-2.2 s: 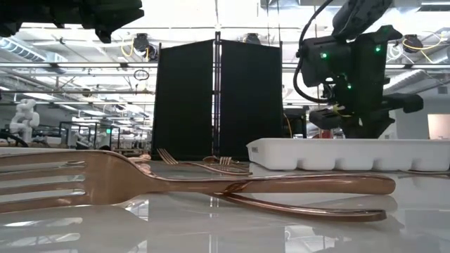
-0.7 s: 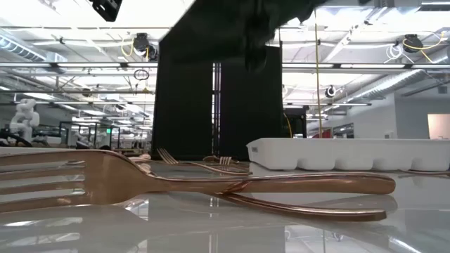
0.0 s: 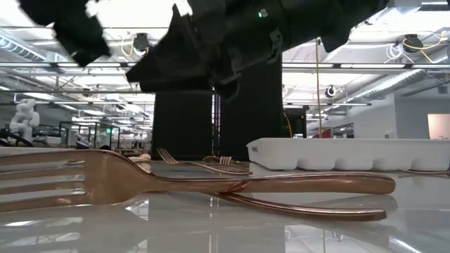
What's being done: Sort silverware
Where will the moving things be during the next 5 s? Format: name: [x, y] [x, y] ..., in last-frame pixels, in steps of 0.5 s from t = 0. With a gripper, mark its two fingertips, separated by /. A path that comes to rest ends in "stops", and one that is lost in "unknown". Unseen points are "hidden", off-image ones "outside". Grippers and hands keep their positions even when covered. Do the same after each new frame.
copper fork: [238, 164] [238, 164] [238, 164] [238, 164] [238, 164] [238, 164] [237, 164] [232, 164] [227, 165] [222, 165] [222, 165]
robot's left gripper: [109, 56]/[99, 40] [113, 65]/[106, 52] [148, 79]/[148, 77] [131, 121]/[135, 121] [139, 119]/[146, 119] [150, 120]/[154, 120] [161, 111]/[165, 111] stops
robot's right gripper: [129, 77]/[141, 87] [129, 77]/[140, 85] [185, 123]/[194, 121] [207, 125]/[214, 127] [222, 113]/[230, 115] [226, 136]/[233, 136] [234, 154]/[240, 152] [233, 161]/[239, 159] [221, 158]/[228, 156] [229, 157]/[237, 156] [230, 171]/[238, 169]

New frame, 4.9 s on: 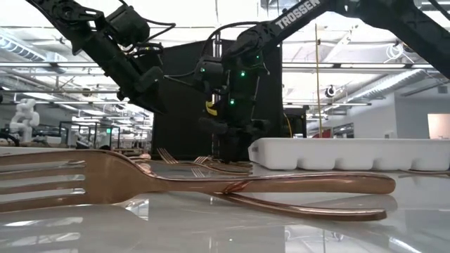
copper knife: [232, 163] [235, 164] [237, 164] [237, 164] [236, 164] [236, 164] [241, 164] [243, 164] [243, 164] [247, 166] [261, 169]
robot's left gripper: [162, 113]/[166, 112] [162, 113]/[166, 112] [162, 113]/[166, 112] [162, 113]/[166, 112] [163, 113]/[167, 112] [164, 107]/[167, 105] [165, 93]/[167, 90] stops
robot's right gripper: [229, 169]/[237, 167] [236, 171]/[237, 170] [236, 161]/[237, 161] [242, 159]/[242, 159] [245, 160]/[245, 160] [250, 165]/[250, 165] [245, 171]/[245, 171] [248, 156]/[248, 156] [249, 162]/[249, 162] [251, 172]/[251, 172] [262, 169]/[262, 169]

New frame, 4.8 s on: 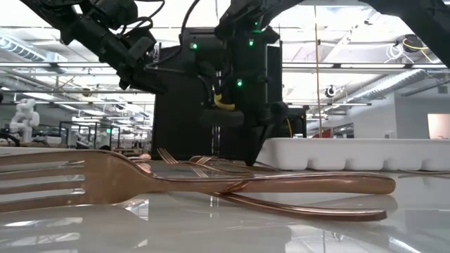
copper knife: [250, 167] [292, 173] [338, 177] [352, 177] stops
robot's left gripper: [165, 93]/[168, 90] [163, 96]/[166, 93] [163, 96]/[166, 92] [179, 91]/[182, 86] [198, 48]/[195, 38] [207, 8]/outside [247, 45]/[241, 37] [261, 59]/[253, 54] [251, 42]/[235, 35] [281, 60]/[264, 60] [289, 117]/[280, 119]
robot's right gripper: [252, 167]/[252, 167] [303, 168]/[303, 168] [355, 168]/[355, 168] [372, 93]/[372, 93] outside [440, 16]/[440, 16] outside outside outside outside outside

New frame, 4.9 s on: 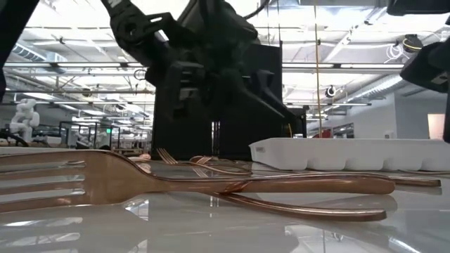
robot's left gripper: [290, 114]/[280, 117] [282, 129]/[274, 131] [273, 141]/[266, 142] [271, 144]/[264, 145] [272, 143]/[264, 144] [283, 122]/[274, 121] [282, 123]/[273, 123] [283, 128]/[276, 129] [279, 133]/[275, 133] [273, 138]/[272, 138] [269, 140]/[269, 140]
robot's right gripper: outside [443, 153]/[443, 153] [424, 148]/[424, 148] [430, 177]/[430, 177] outside outside [445, 150]/[445, 150] [434, 173]/[434, 173] [338, 149]/[338, 149] [335, 163]/[335, 163] [375, 184]/[375, 184]

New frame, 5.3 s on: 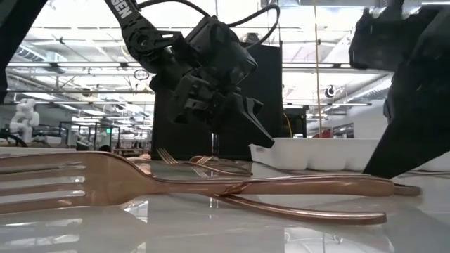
copper fork: [191, 183] [188, 183] [188, 183] [188, 183] [196, 186] [214, 191] [214, 191] [212, 193] [188, 189] [171, 184] [171, 183]
copper knife: [341, 179] [309, 179] [309, 179] [309, 179] [332, 181] [394, 185] [411, 184] [423, 186] [385, 188] [325, 182] [300, 176]
robot's left gripper: [268, 140]/[268, 140] [281, 116]/[281, 116] [268, 119]/[268, 119] [268, 122]/[268, 122] [266, 125]/[266, 125] [260, 132]/[260, 132] [258, 135]/[258, 135] [259, 133]/[259, 133] [259, 133]/[259, 133] [260, 131]/[260, 131] [261, 122]/[261, 122]
robot's right gripper: [374, 186]/[374, 186] [334, 146]/[334, 146] [321, 172]/[321, 172] [311, 158]/[311, 158] [337, 189]/[337, 189] [389, 174]/[389, 174] outside outside [379, 202]/[379, 202] [352, 190]/[352, 190] [304, 158]/[304, 158]

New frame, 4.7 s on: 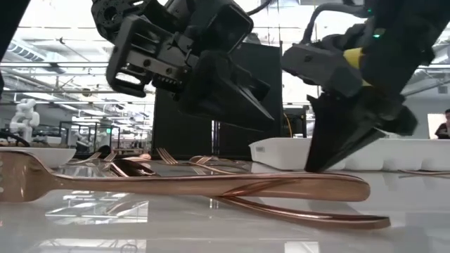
copper knife: [302, 177] [299, 176] [303, 176] [340, 177] [402, 180] [415, 181] [415, 181] [415, 181] [415, 182] [413, 184] [387, 189]
robot's left gripper: [263, 121]/[263, 121] [261, 122]/[261, 122] [262, 122]/[262, 122] [257, 128]/[257, 128] [258, 126]/[258, 126] [258, 126]/[258, 126] [258, 126]/[258, 126] [257, 127]/[257, 127] [256, 128]/[256, 128] [253, 133]/[253, 133] [251, 135]/[251, 135]
robot's right gripper: [311, 176]/[311, 176] [298, 128]/[298, 128] [307, 165]/[307, 165] [357, 187]/[357, 187] [385, 136]/[385, 136] outside outside [386, 160]/[386, 160] outside outside [347, 198]/[347, 198]

